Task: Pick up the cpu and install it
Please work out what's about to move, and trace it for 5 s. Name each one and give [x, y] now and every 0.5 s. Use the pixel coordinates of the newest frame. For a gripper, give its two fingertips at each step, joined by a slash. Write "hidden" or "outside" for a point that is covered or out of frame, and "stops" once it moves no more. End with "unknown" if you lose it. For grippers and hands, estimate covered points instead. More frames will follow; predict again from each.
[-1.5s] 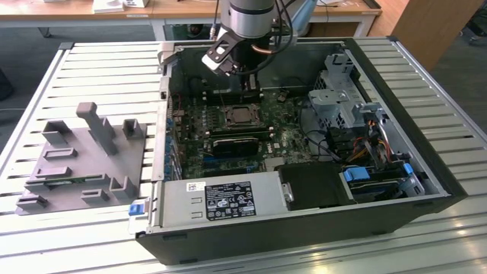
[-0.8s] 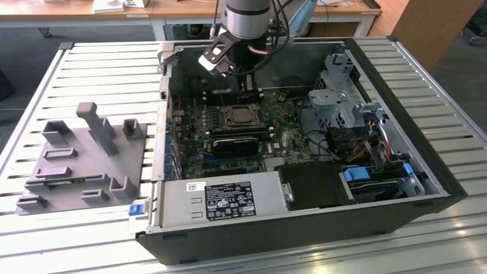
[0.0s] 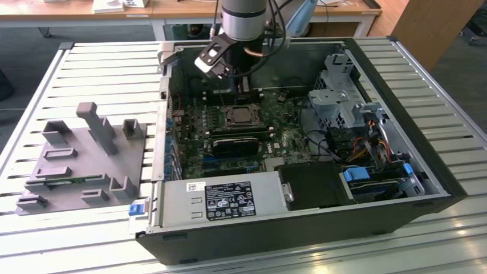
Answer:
gripper: [241, 111]/[241, 111] [241, 112]/[241, 112] [239, 114]/[239, 114] [237, 116]/[237, 116] stops

